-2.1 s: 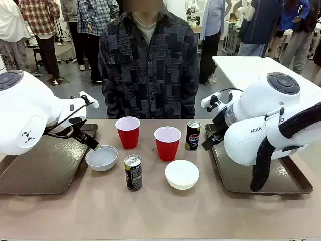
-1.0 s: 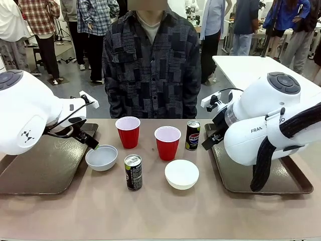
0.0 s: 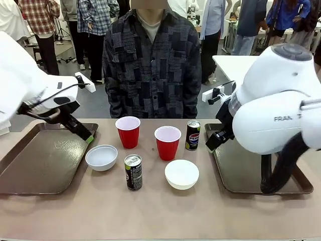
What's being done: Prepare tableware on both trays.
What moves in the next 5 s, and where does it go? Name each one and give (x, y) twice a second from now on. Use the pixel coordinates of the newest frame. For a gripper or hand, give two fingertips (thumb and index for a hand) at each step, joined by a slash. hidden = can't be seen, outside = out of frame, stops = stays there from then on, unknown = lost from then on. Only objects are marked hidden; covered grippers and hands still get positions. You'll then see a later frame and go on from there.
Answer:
hand on the left: outside outside outside outside outside outside outside outside outside (120, 117)/(116, 120) (129, 114)/(119, 121)
robot's left gripper: (90, 140)/(74, 127) (67, 148)/(51, 133) (70, 147)/(54, 132) (60, 100)/(51, 105) (22, 98)/(20, 112) outside outside stops
robot's right gripper: (229, 137)/(210, 149) (250, 140)/(225, 155) (248, 143)/(224, 157) (257, 126)/(238, 126) (291, 120)/(283, 107) (311, 146)/(306, 130) (313, 163)/(307, 147) stops

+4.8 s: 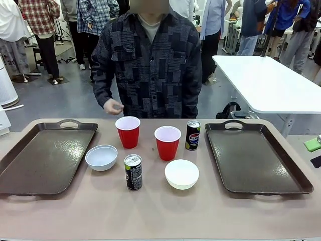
red plastic cup: (128, 132) (128, 132) (130, 131) (141, 86) (122, 75) (77, 106) (60, 121) (42, 136) stops
white bowl: (182, 174) (182, 174) (182, 174) (182, 174) (182, 174) (182, 174) (182, 174) (182, 174) (179, 171) (176, 168) (188, 156)
hand on the left: (123, 106)/(120, 112) (137, 126)/(117, 135) (140, 126)/(121, 134) (153, 88)/(142, 97) (136, 78)/(122, 86) (98, 94)/(74, 103) outside outside outside outside outside
robot's right gripper: (314, 164)/(307, 148) (314, 164)/(307, 148) (312, 150)/(300, 134) (267, 141)/(242, 133) (242, 156)/(217, 153) (241, 156)/(216, 154) (212, 163)/(186, 162) (204, 175)/(186, 175) (197, 173)/(187, 173) (191, 169)/(189, 168) (192, 169)/(190, 169)

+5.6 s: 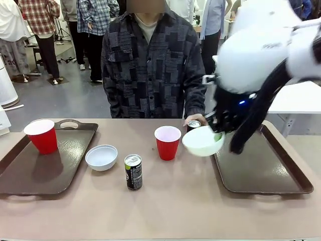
white bowl: (203, 141) (238, 144) (244, 156) (247, 166) (247, 164) (252, 164) (253, 162) (249, 162) (249, 165) (251, 168) (252, 169)
black Pepsi can: (193, 135) (208, 135) (247, 135) stops
hand on the left: outside outside outside outside outside outside outside outside outside (124, 108)/(122, 114) (131, 130)/(125, 135)
hand on the right: (184, 126)/(206, 127) (200, 135)/(212, 133) (241, 137)/(256, 132) (237, 122)/(264, 129) outside outside outside outside outside outside outside
robot's right gripper: (217, 142)/(215, 142) (256, 141)/(255, 141) (256, 155)/(255, 155) (261, 165)/(259, 165) (260, 165)/(258, 165) (264, 163)/(263, 164) (265, 161)/(263, 162) (261, 159)/(259, 159) (266, 163)/(252, 165) (274, 160)/(254, 163) (286, 151)/(265, 153)

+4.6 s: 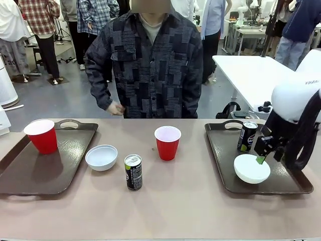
black Pepsi can: (133, 172) (133, 172) (133, 172) (134, 138) (136, 81) (145, 47) (143, 57) (80, 123) (69, 139) (70, 142) (70, 142)
hand on the left: (124, 108)/(122, 114) (133, 135)/(126, 140) (143, 161)/(129, 166) (143, 129)/(136, 137) (140, 66)/(147, 81) (145, 31)/(156, 43) (148, 43)/(156, 55) (87, 110)/(74, 117) (80, 130)/(59, 131) (84, 134)/(60, 132) outside
robot's left gripper: outside outside outside outside (22, 114)/(4, 116) (60, 127)/(36, 118) (80, 121)/(56, 114) (79, 122)/(56, 116) (36, 143)/(14, 133) (42, 144)/(18, 137) (86, 135)/(61, 132)
robot's right gripper: (273, 160)/(259, 162) (287, 148)/(264, 150) (286, 151)/(265, 153) (282, 153)/(261, 153) (252, 156)/(239, 142) (287, 151)/(278, 131) (300, 158)/(294, 137) (303, 156)/(296, 135) stops

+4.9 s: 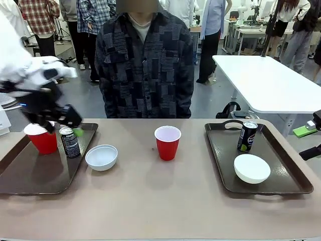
red plastic cup: (168, 143) (168, 143) (168, 143) (168, 143) (168, 143) (174, 141) (192, 137) (209, 133) (220, 132) (223, 134) (226, 137)
light gray bowl: (101, 158) (101, 158) (101, 158) (101, 158) (103, 158) (100, 156) (89, 152) (78, 148) (69, 148) (62, 156) (55, 164)
hand on the right: outside outside outside outside outside (181, 111)/(187, 115) (191, 117)/(204, 121) (200, 124)/(221, 128) (206, 128)/(232, 132) outside outside
robot's left gripper: (75, 135)/(50, 132) (103, 135)/(79, 134) (104, 145)/(81, 143) (102, 151)/(83, 150) (97, 157)/(88, 156) (92, 158)/(92, 158) (92, 156)/(91, 156) (79, 141)/(78, 141) (39, 143)/(38, 143) (29, 147)/(28, 147) (40, 163)/(35, 163)

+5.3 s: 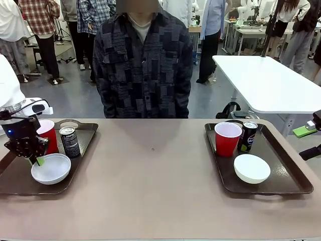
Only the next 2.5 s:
robot's left gripper: (47, 162)/(27, 162) (46, 156)/(27, 156) (45, 141)/(19, 141) (45, 140)/(19, 139) (53, 138)/(30, 143) (24, 104)/(22, 131)

